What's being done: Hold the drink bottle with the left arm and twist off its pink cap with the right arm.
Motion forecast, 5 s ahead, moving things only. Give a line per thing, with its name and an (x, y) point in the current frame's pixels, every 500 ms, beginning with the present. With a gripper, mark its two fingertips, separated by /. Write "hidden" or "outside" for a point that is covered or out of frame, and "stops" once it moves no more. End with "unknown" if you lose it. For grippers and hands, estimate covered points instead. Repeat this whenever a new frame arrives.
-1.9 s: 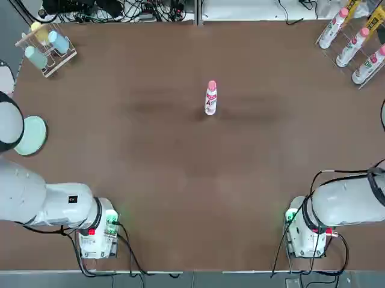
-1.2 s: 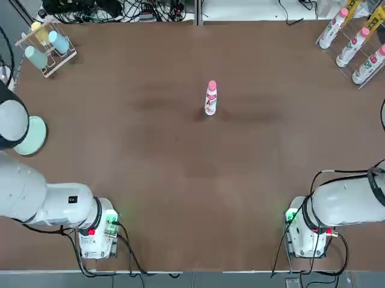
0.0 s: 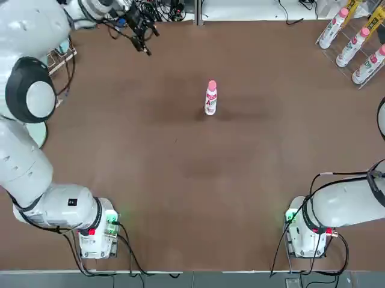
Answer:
left gripper: (150, 55)/(158, 35) (174, 71)/(178, 52) (191, 80)/(192, 60) (192, 84)/(194, 65) (193, 79)/(196, 59) (200, 84)/(201, 64) (201, 92)/(203, 72) (203, 100)/(205, 80) (204, 107)/(207, 87) (205, 109)/(208, 90) (207, 111)/(209, 92)
right gripper: outside outside outside (305, 8)/(327, 6) (300, 13)/(322, 10) (301, 14)/(323, 10) (290, 22)/(311, 17) (279, 29)/(299, 25) (265, 37)/(284, 33) (239, 46)/(258, 43) (221, 58)/(241, 57)

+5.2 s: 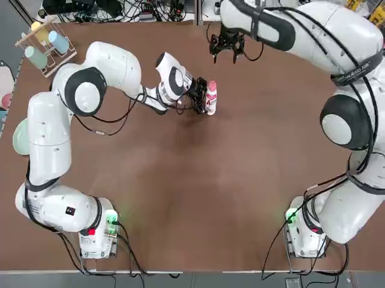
right gripper: (215, 63)/(235, 63) (208, 72)/(226, 74) (206, 77)/(223, 80) (205, 81)/(221, 85) (205, 82)/(221, 86) (206, 83)/(220, 87) (208, 82)/(219, 85) stops

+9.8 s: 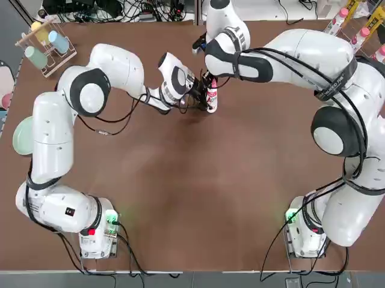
right gripper: (211, 86)/(215, 79) (210, 86)/(216, 79) (208, 89)/(219, 77) (207, 86)/(220, 74) (208, 78)/(223, 70) (208, 76)/(224, 75) (206, 77)/(222, 80) (206, 79)/(221, 83) stops

